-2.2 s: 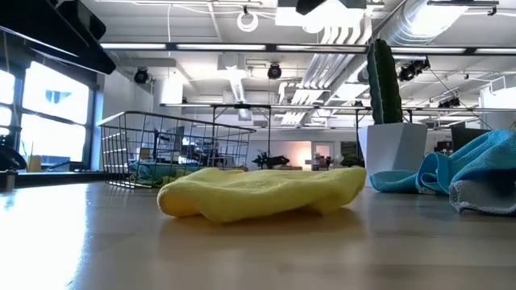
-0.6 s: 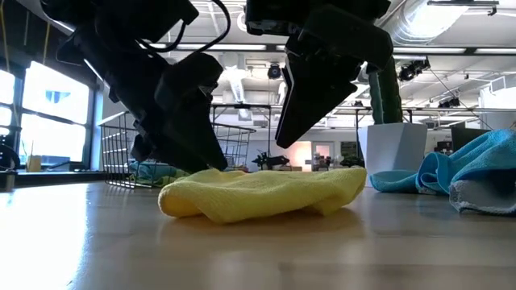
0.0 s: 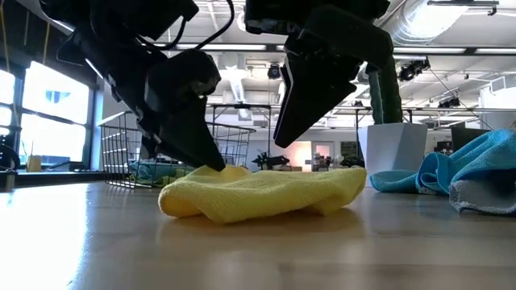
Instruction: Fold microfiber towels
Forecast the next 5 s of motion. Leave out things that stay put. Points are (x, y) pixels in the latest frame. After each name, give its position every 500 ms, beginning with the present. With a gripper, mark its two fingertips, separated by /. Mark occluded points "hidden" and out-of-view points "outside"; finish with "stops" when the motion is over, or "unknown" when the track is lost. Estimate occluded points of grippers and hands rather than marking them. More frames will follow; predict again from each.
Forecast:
yellow microfiber towel: (260, 193) (222, 185) (141, 133) (149, 109) (93, 125) (85, 117) (64, 117) (12, 44) (31, 92) (50, 139) (72, 176)
robot's left gripper: (217, 168)/(221, 165) (177, 101)/(177, 100) (177, 2)/(177, 1) outside outside outside outside outside outside outside outside
robot's right gripper: (278, 145)/(277, 140) (233, 118)/(229, 114) (216, 78)/(213, 88) outside outside outside outside outside outside outside outside

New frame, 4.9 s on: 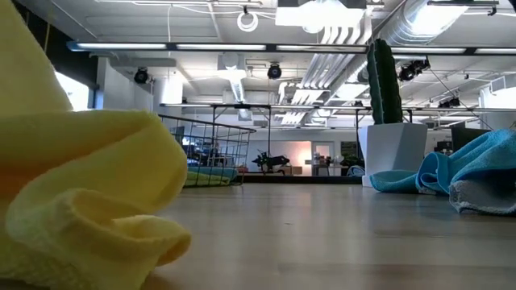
yellow microfiber towel: (64, 177) (103, 169) (142, 162) (160, 165) (153, 178) (153, 179) (153, 179) (167, 177) (203, 171) (238, 165) (246, 184)
robot's left gripper: outside outside outside (211, 60)/(210, 60) (171, 83)/(161, 82) (111, 17)/(91, 6) (80, 64)/(52, 57) (24, 50)/outside (36, 44)/outside (43, 48)/outside (57, 49)/(15, 35)
robot's right gripper: outside outside outside outside/(266, 3) (281, 47)/(273, 60) (275, 51)/(269, 63) (231, 167)/(231, 155) (225, 196)/(228, 184) (229, 109)/(230, 110) (286, 102)/(287, 103) (333, 124)/(329, 125)

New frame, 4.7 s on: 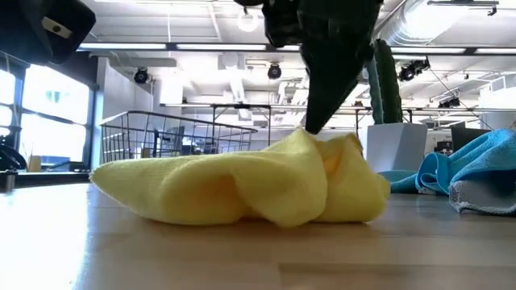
yellow microfiber towel: (246, 184) (246, 184) (242, 187) (254, 164) (265, 142) (268, 128) (266, 120) (263, 112) (256, 104) (242, 97) (251, 100)
robot's left gripper: (44, 49)/outside (72, 54)/(36, 42) (68, 55)/(31, 41) (69, 55)/(33, 41) (72, 46)/(35, 31) outside outside outside outside (159, 26)/(162, 24) outside
robot's right gripper: (310, 131)/(312, 133) (341, 131)/(327, 125) (313, 179)/(300, 161) (297, 179)/(295, 175) (309, 92)/(309, 92) outside outside outside outside outside outside

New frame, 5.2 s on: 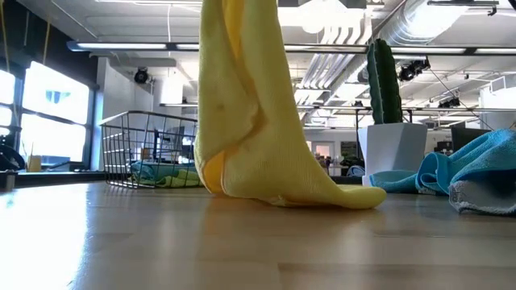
yellow microfiber towel: (254, 101) (253, 101) (246, 105) (241, 107) (235, 110) (230, 113) (217, 101) (203, 100) (234, 110) (247, 97) (254, 77)
robot's left gripper: outside outside (221, 51)/(240, 41) (196, 76)/(213, 71) (174, 118)/(189, 117) (160, 119)/(160, 119) outside outside outside (204, 11)/(204, 11) outside
robot's right gripper: outside outside outside outside outside outside outside outside (353, 46)/(353, 46) (338, 53)/(338, 53) outside

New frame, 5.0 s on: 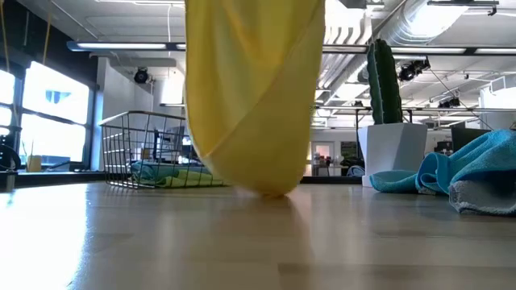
yellow microfiber towel: (254, 77) (259, 64) (264, 52) (246, 64) (260, 85) (263, 85) (266, 85) (274, 97) (268, 119) (272, 160) (277, 182)
robot's left gripper: outside outside outside outside outside outside outside outside outside (137, 106)/(137, 106) (184, 134)/(184, 134)
robot's right gripper: outside outside outside outside outside outside outside outside outside (429, 102)/(429, 102) (364, 159)/(364, 159)

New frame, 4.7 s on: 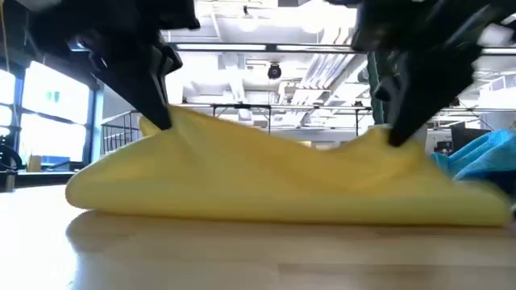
yellow microfiber towel: (278, 181) (277, 183) (277, 184) (280, 184) (283, 186) (284, 190) (284, 190) (284, 190) (264, 197) stops
robot's left gripper: (168, 123)/(168, 123) (184, 152)/(184, 152) (195, 156)/(195, 156) (210, 147)/(210, 147) (214, 158)/(214, 158) (216, 146)/(218, 156) (204, 156)/(199, 161) (197, 177)/(191, 184) (156, 187)/(141, 177) (177, 148)/(161, 143) (165, 200)/(157, 204)
robot's right gripper: (387, 147)/(387, 147) (360, 166)/(360, 166) (360, 170)/(360, 170) (362, 171)/(362, 171) (361, 168)/(362, 166) (355, 161)/(356, 157) (339, 160)/(342, 162) (379, 185)/(378, 189) (405, 193)/(399, 195) (399, 194)/(402, 199) (388, 190)/(395, 196)

